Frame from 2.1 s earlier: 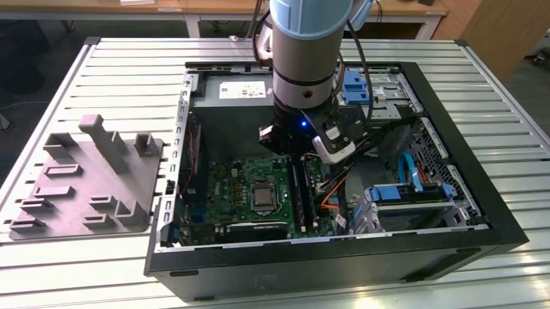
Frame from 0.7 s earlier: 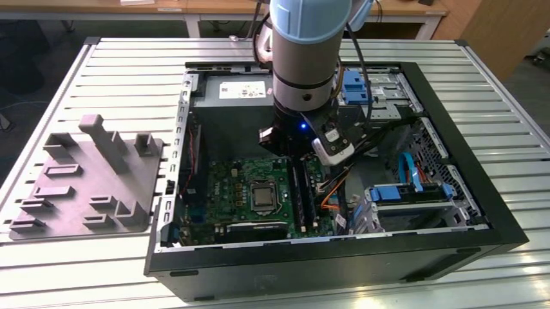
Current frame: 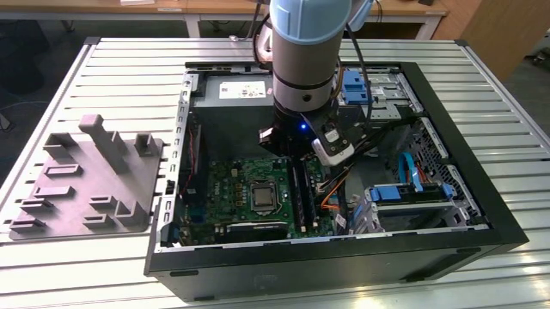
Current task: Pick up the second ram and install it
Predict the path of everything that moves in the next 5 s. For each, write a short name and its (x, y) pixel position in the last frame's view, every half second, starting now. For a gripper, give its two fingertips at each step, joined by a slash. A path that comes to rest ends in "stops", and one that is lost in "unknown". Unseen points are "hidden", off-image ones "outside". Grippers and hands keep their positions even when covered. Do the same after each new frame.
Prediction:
gripper: (295, 164)/(295, 164) (295, 164)/(295, 164) (295, 165)/(295, 165) (295, 165)/(295, 165) (295, 165)/(295, 165) (296, 162)/(295, 162) (296, 159)/(296, 159) (296, 161)/(296, 161) (297, 165)/(297, 165) (298, 172)/(298, 172) (299, 178)/(299, 178)

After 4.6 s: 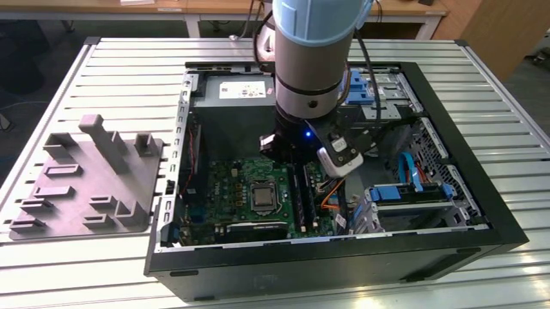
gripper: (298, 173)/(298, 173) (299, 179)/(299, 179) (300, 184)/(300, 184) (301, 189)/(301, 189) (302, 193)/(301, 193) (302, 197)/(302, 197) (302, 199)/(302, 199) (302, 202)/(302, 202) stops

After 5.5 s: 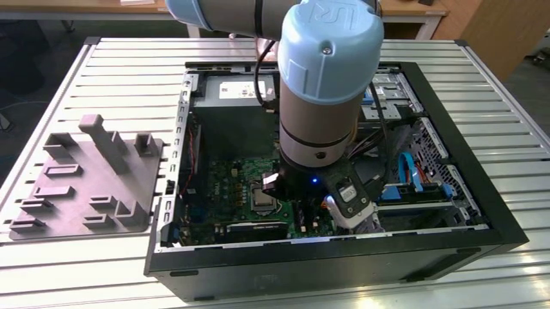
gripper: (302, 205)/(302, 205) (302, 206)/(302, 206) (302, 206)/(301, 206) (302, 206)/(301, 206) (301, 207)/(301, 207) (302, 205)/(302, 205) (303, 201)/(303, 201) (303, 201)/(303, 201) (302, 198)/(302, 198) (301, 192)/(301, 192) (300, 186)/(300, 186)

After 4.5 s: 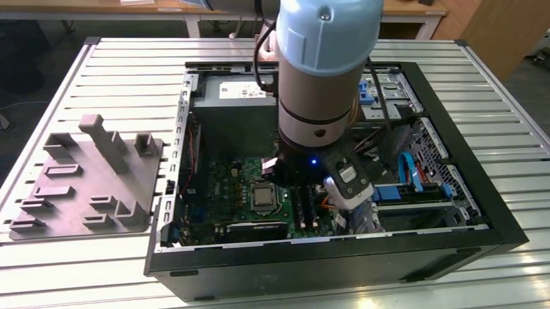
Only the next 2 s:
gripper: (301, 192)/(301, 192) (300, 186)/(300, 186) (299, 181)/(299, 181) (299, 178)/(299, 178) (299, 176)/(299, 176)

